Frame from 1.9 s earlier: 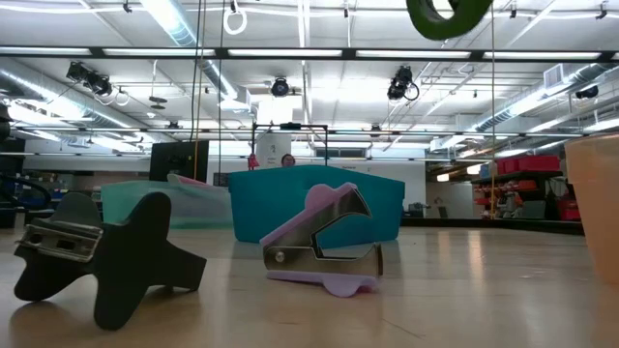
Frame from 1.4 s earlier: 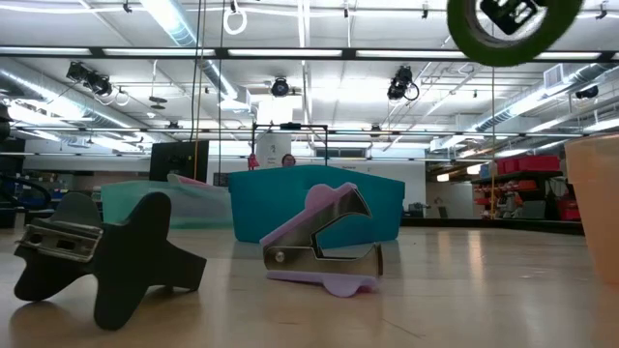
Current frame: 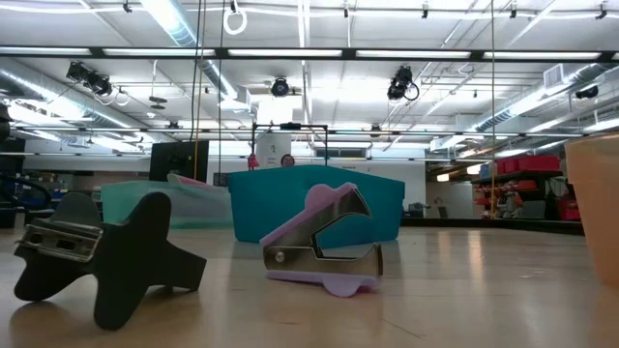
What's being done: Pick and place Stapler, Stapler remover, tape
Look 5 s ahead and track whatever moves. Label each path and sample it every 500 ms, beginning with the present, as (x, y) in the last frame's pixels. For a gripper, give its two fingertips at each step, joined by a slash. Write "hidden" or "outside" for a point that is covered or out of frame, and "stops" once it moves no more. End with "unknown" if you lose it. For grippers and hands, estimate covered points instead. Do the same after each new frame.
robot's right gripper: outside outside outside outside outside outside outside/(592, 93) (563, 84)/(530, 100) (507, 80)/(487, 96) (465, 86)/(456, 101) (446, 101)/(443, 112)

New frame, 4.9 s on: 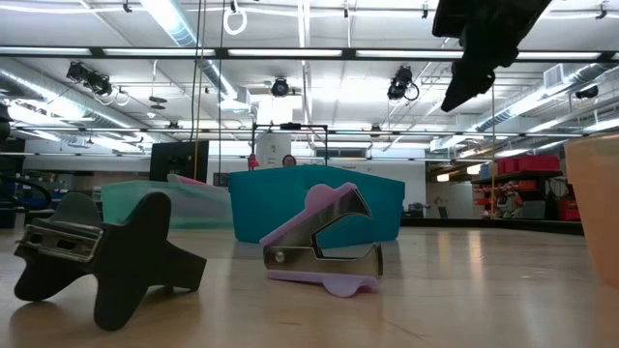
robot's left gripper: outside outside (318, 46)/(324, 28) (313, 96)/(321, 80) (281, 121)/(291, 111) (260, 126)/(268, 114) (263, 90)/(256, 62) (238, 30)/outside (230, 3)/outside (159, 86)/(164, 18) (101, 190)/(103, 150)
robot's right gripper: (448, 98)/(445, 110) (442, 103)/(438, 115) (429, 100)/(427, 111) (424, 97)/(423, 109) (411, 91)/(411, 101) (407, 87)/(406, 97) stops

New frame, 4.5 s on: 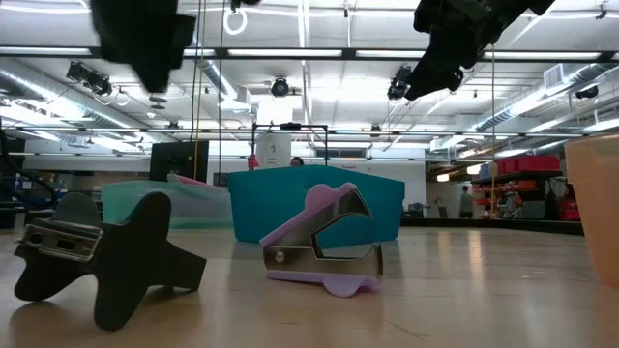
black staple remover: (108, 258) (108, 258) (108, 258) (94, 260) (74, 262) (75, 262) (75, 262) (67, 262) (98, 234) (174, 141) (243, 54)
robot's left gripper: (159, 86)/(164, 18) (101, 190)/(103, 150) (92, 213)/(92, 175) (85, 229)/(84, 195) (82, 247)/(85, 219) (57, 235)/(53, 214) (56, 231)/(54, 220) (58, 227)/(56, 221) (89, 218)/(89, 217) (161, 126)/(161, 125) (234, 40)/(234, 40)
robot's right gripper: (408, 86)/(407, 97) (407, 86)/(408, 97) (409, 87)/(409, 98) (410, 88)/(410, 100) (410, 88)/(410, 100) (410, 88)/(411, 100) (410, 88)/(411, 100) (411, 87)/(411, 99) (411, 87)/(411, 99) (409, 78)/(407, 93) (411, 74)/(408, 90)

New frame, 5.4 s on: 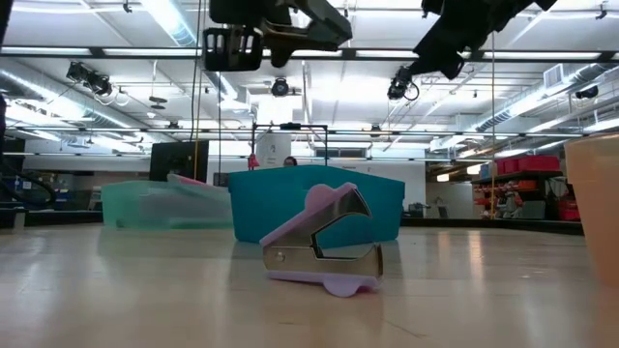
black staple remover: (304, 30) (329, 71) (327, 98) (317, 121) (308, 144) hidden hidden hidden hidden hidden hidden
robot's left gripper: (283, 32)/(283, 32) (315, 75)/(315, 75) (323, 101)/(323, 101) (296, 131)/(296, 130) (294, 139)/(294, 137) (296, 134)/(300, 113) (293, 55)/(282, 24) (274, 44)/(243, 5) (290, 59)/(257, 20) (282, 127)/(248, 105) (307, 195)/(274, 184)
robot's right gripper: (414, 58)/(409, 74) (421, 24)/(415, 43) (422, 22)/(416, 42) (418, 29)/(414, 46) (416, 32)/(414, 49) (415, 32)/(414, 49) (417, 35)/(416, 51) (423, 27)/(419, 47) (429, 21)/(423, 43) stops

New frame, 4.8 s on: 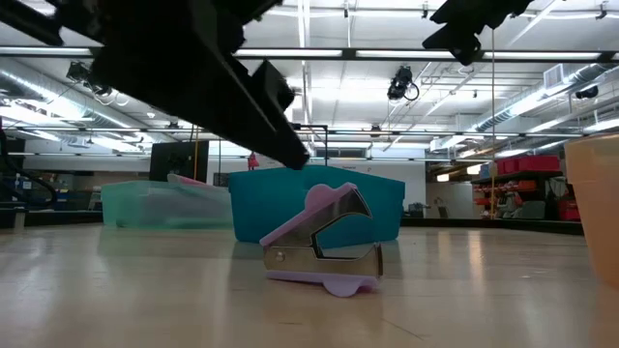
purple staple remover: (323, 242) (323, 242) (323, 242) (338, 218) (353, 195) (368, 171) (390, 120) (373, 106) (349, 119) (340, 158) hidden
robot's left gripper: (300, 157)/(266, 138) (309, 199)/(275, 189) (313, 237)/(278, 234) (311, 237)/(286, 235) (305, 237)/(294, 236) (343, 178)/(335, 172) (381, 111)/(378, 105) (367, 95)/(367, 92) (334, 114)/(335, 113) (332, 153)/(334, 152) (348, 154)/(352, 153)

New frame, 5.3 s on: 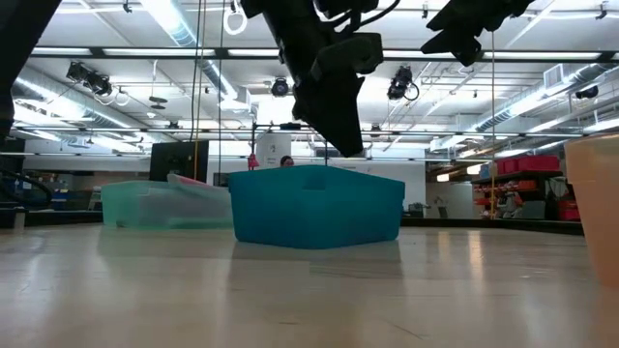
robot's left gripper: (349, 153)/(358, 150) (361, 85)/(362, 85) (320, 33)/(320, 32) (302, 22)/(302, 22) (301, 23)/(302, 22) (301, 26)/(301, 26) stops
robot's right gripper: (428, 31)/(423, 51) (414, 13)/(412, 23) (401, 4)/(401, 4) outside outside (483, 6)/(483, 6) (505, 10)/(505, 10) (508, 12)/(508, 12) (506, 35)/(506, 35) (505, 67)/(505, 67) (493, 89)/(493, 89)

